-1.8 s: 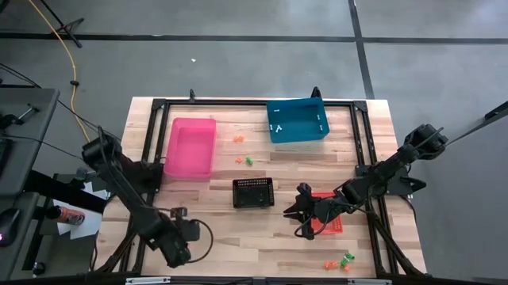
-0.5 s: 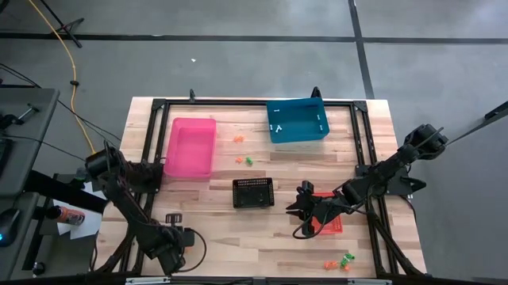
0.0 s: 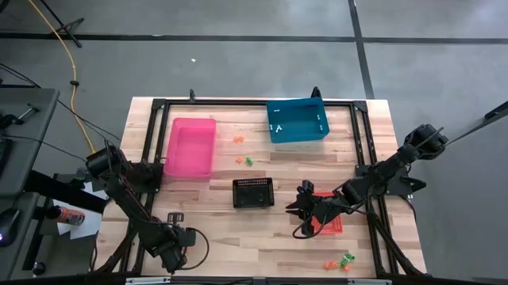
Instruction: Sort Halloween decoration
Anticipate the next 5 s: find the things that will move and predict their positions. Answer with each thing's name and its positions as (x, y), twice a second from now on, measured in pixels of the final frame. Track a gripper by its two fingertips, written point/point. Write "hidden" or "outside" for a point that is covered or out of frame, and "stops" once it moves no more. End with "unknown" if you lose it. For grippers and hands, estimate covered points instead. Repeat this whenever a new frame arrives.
small white bone: hidden hidden hidden hidden (256, 163) (257, 150) (276, 128) hidden hidden hidden hidden
robot's left gripper: (181, 235)/(181, 238) (181, 236)/(181, 236) (191, 219)/(191, 219) (234, 189)/(234, 189) (258, 165)/(258, 165) (256, 158)/(256, 158) (279, 124)/(279, 124) (285, 116)/(285, 116) (277, 124)/(277, 124) (278, 126)/(278, 126) (276, 124)/(279, 129)
robot's right gripper: (286, 212)/(286, 209) (286, 212)/(286, 209) (286, 210)/(286, 208) (286, 210)/(286, 207) (285, 203)/(285, 200) (284, 200)/(285, 197) (283, 192)/(284, 189) stops

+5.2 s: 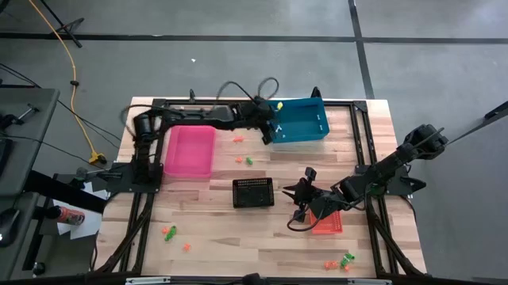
robot's left gripper: (272, 117)/(276, 124) (255, 141)/(256, 148) (233, 169)/(232, 178) (232, 172)/(231, 181) (232, 172)/(232, 180) (234, 166)/(234, 175) (235, 164)/(235, 172) stops
robot's right gripper: (282, 191)/(283, 189) (282, 191)/(283, 189) (278, 183)/(279, 180) (274, 189)/(275, 187) (313, 259)/(314, 258) (342, 275)/(343, 274) (342, 270)/(344, 269) (355, 271)/(360, 267) (348, 269)/(353, 265) (336, 261)/(340, 257) (337, 261)/(341, 257)

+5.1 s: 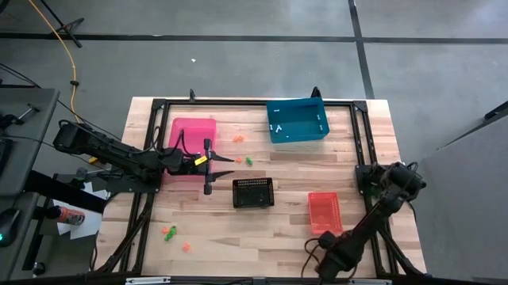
robot's right gripper: (341, 261)/(345, 257) (336, 254)/(340, 250) (335, 249)/(339, 244) (324, 250)/(328, 246) (331, 251)/(338, 244) (335, 234)/(343, 229) (335, 238)/(342, 233) (334, 235)/(341, 230) (337, 233)/(344, 228) (338, 240)/(346, 238) (333, 234)/(341, 232)

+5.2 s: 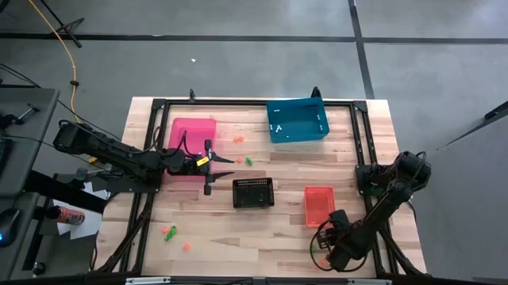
robot's right gripper: (333, 234)/(340, 232) (344, 231)/(352, 227) (345, 201)/(353, 198) (345, 181)/(353, 178) (339, 182)/(346, 179) (341, 183)/(347, 179) (341, 188)/(345, 182) stops

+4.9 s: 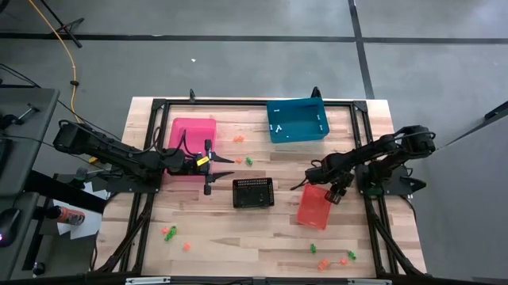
small white bone: hidden hidden hidden hidden hidden (284, 141) (281, 137) (279, 132) hidden hidden (284, 127)
robot's right gripper: (342, 191)/(345, 185) (343, 188)/(343, 187) (350, 186)/(350, 186) (341, 183)/(341, 183) (297, 156)/(297, 156) (282, 144)/(282, 144) (278, 157)/(278, 157) (287, 109)/(287, 109) (285, 118)/(285, 118) (283, 123)/(288, 119) (274, 177)/(276, 172)

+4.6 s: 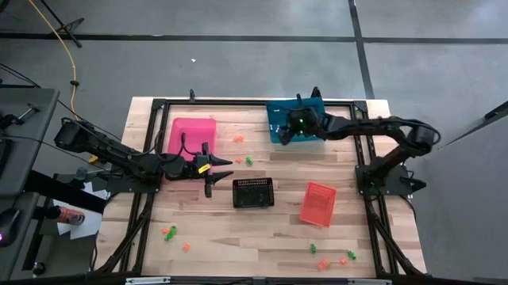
robot's left gripper: (233, 164)/(234, 172) (233, 165)/(234, 173) (233, 164)/(234, 172) (232, 165)/(233, 173) (232, 165)/(233, 173) (233, 164)/(234, 172) (232, 166)/(233, 174) (233, 164)/(234, 172) (232, 149)/(235, 156) (234, 133)/(237, 138) (232, 132)/(237, 138)
robot's right gripper: (279, 126)/(285, 121) (278, 186)/(280, 182) (285, 211)/(285, 211) (291, 214)/(291, 214) (303, 217)/(303, 217) (292, 200)/(292, 200) (291, 164)/(291, 164) (283, 159)/(283, 159) (278, 160)/(278, 160) stops

